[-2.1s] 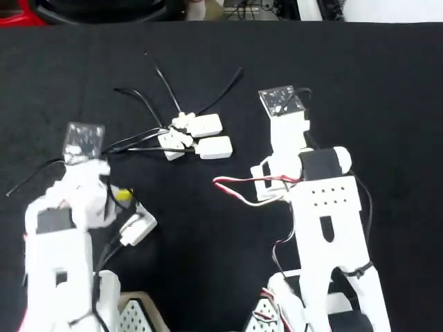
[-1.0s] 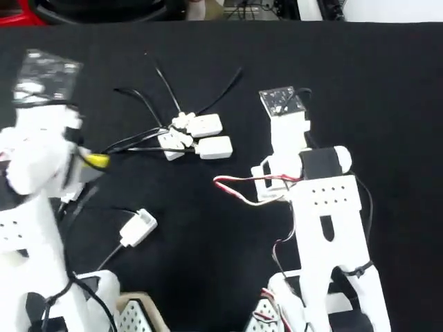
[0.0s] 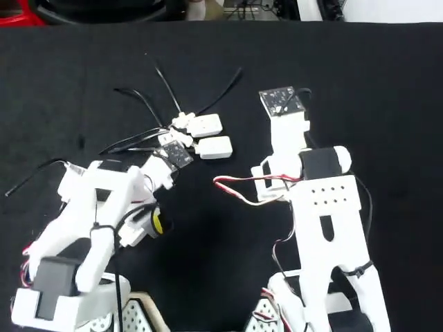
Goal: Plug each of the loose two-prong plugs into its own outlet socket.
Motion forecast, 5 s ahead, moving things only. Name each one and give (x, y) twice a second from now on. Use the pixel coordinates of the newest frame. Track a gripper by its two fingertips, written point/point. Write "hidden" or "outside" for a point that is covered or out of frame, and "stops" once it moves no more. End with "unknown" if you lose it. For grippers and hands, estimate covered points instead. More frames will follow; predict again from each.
white socket block with cord 1: (71, 182) hidden hidden hidden hidden (55, 176) stops
white socket block with cord 2: (136, 229) (109, 208) (82, 187) (70, 189) (69, 198) hidden hidden hidden (72, 201) stops
white socket block with cord 3: (214, 147) (214, 147) (214, 147) (214, 147) (214, 147) (212, 150) (209, 158) (206, 166) (195, 179) (172, 201) (165, 210)
white two-prong plug 1: (78, 168) hidden hidden hidden hidden (44, 164) stops
white two-prong plug 2: hidden hidden hidden hidden (86, 203) hidden hidden hidden hidden (96, 205) (96, 205)
left gripper: (128, 218)/(159, 234) (101, 196)/(129, 208) (75, 174)/(98, 182) (51, 168)/(82, 173) (77, 156)/(122, 157) (129, 147)/(164, 147) (137, 160)/(160, 164) (144, 173)/(155, 181) (146, 191)/(150, 207) (140, 215)/(146, 248) (140, 219)/(148, 249)
right gripper: (285, 173)/(276, 175) (285, 173)/(276, 175) (285, 173)/(276, 175) (285, 173)/(276, 175) (289, 173)/(279, 175) (297, 174)/(287, 176) (302, 175)/(292, 177) (306, 176)/(297, 178) (308, 178)/(299, 180) (306, 181)/(296, 183) (305, 182)/(295, 184)

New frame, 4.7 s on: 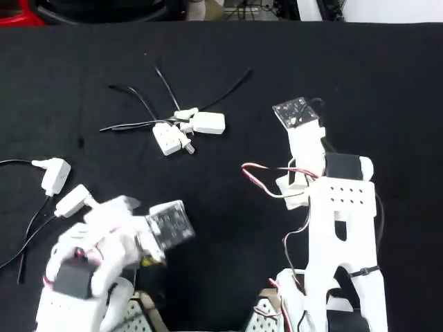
white socket block with cord 3: (163, 210) (165, 210) (163, 201) hidden (161, 192) (161, 192) (161, 192) (161, 192) (161, 192) (161, 192) (166, 200)
white socket block with cord 4: (167, 139) (167, 139) (167, 139) (167, 139) (167, 139) (167, 139) (166, 139) (164, 139) (162, 139) (153, 155) (151, 158)
left gripper: (137, 225)/(144, 264) (142, 214)/(151, 239) (144, 204)/(154, 235) (135, 190)/(142, 201) (140, 200)/(154, 219) (128, 210)/(148, 223) (116, 217)/(135, 221) (110, 222)/(128, 225) (105, 227)/(121, 230) stops
right gripper: (305, 182)/(295, 184) (305, 182)/(295, 184) (305, 182)/(295, 184) (305, 182)/(295, 184) (304, 183)/(294, 185) (292, 175)/(279, 179) (264, 162)/(249, 167) (228, 149)/(213, 156) (193, 135)/(178, 144) (184, 140)/(173, 148) (206, 169)/(196, 178)

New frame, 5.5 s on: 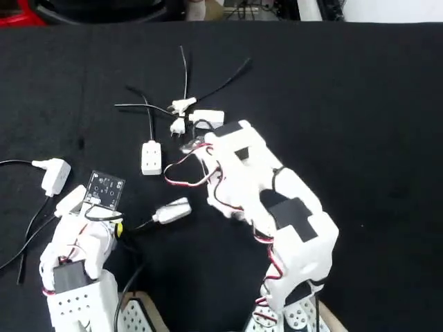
white socket block with cord 3: (172, 210) (172, 209) (172, 209) (172, 209) (172, 209) hidden hidden (162, 194) (159, 191) (158, 191) (156, 193)
left gripper: (104, 230)/(119, 233) (104, 230)/(119, 233) (104, 230)/(119, 233) (104, 230)/(119, 233) (106, 230)/(122, 234) (131, 221)/(150, 234) (148, 203)/(167, 221) (142, 195)/(159, 211) (119, 206)/(136, 214) (99, 221)/(117, 223) (101, 226)/(118, 229)
right gripper: (234, 204)/(224, 213) (221, 195)/(211, 203) (219, 194)/(209, 202) (219, 191)/(209, 200) (230, 182)/(220, 190) (265, 171)/(255, 176) (284, 169)/(274, 172) (270, 169)/(260, 173) (220, 166)/(211, 173) (173, 166)/(164, 175) (167, 177)/(158, 185)

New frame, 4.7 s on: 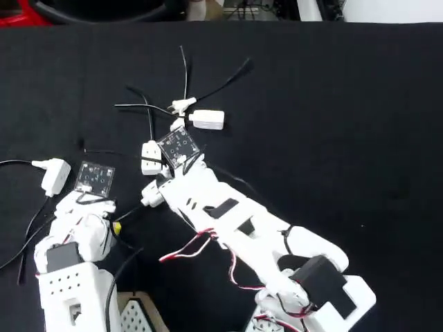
white socket block with cord 3: (158, 191) (154, 194) (156, 196) (154, 197) (139, 194) (124, 191) hidden hidden hidden hidden hidden
white socket block with cord 4: (151, 158) (151, 158) (151, 158) (151, 158) (151, 158) (151, 158) (151, 158) (151, 158) (148, 161) (143, 166) hidden
left gripper: (101, 227)/(118, 230) (100, 225)/(117, 228) (118, 222)/(136, 233) (131, 218)/(150, 233) (124, 206)/(144, 218) (116, 195)/(138, 202) (104, 188)/(136, 191) (90, 183)/(134, 182) (98, 178)/(140, 175) (119, 173)/(150, 172) (127, 194)/(143, 205)
right gripper: (169, 172)/(160, 181) (166, 180)/(157, 189) (218, 183)/(208, 190) (260, 184)/(249, 191) (261, 180)/(250, 185) (262, 175)/(251, 180) stops

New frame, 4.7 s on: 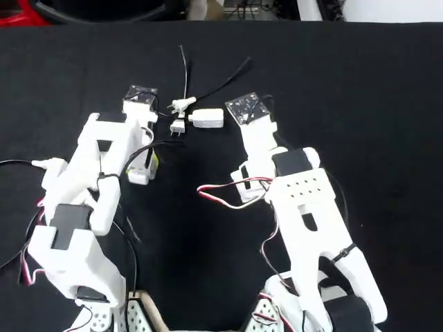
white socket block with cord 4: (141, 168) hidden hidden (143, 232) (143, 232) (143, 232) (143, 233) (147, 227) (147, 261) (148, 269) (148, 269)
left gripper: (128, 172)/(154, 170) (126, 210)/(135, 227) (125, 224)/(126, 251) (126, 223)/(125, 252) (121, 214)/(176, 211) (120, 223)/(176, 218) (111, 234)/(168, 237) (125, 219)/(163, 214) (127, 218)/(151, 222) (128, 227)/(144, 242) (128, 255)/(137, 282)

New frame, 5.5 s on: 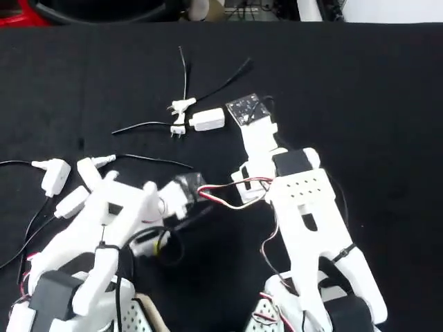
white socket block with cord 4: (149, 242) (152, 204) (165, 169) (165, 169) (165, 169) (167, 168) (169, 169) (166, 174) stops
left gripper: (140, 234)/(156, 254) (147, 195)/(150, 221) (156, 163)/(159, 190) (147, 160)/(167, 183) (139, 177)/(164, 152) (144, 176)/(171, 146) (151, 174)/(173, 148) (152, 173)/(172, 159) (151, 173)/(172, 169) (153, 178)/(176, 172) (155, 180)/(176, 173)

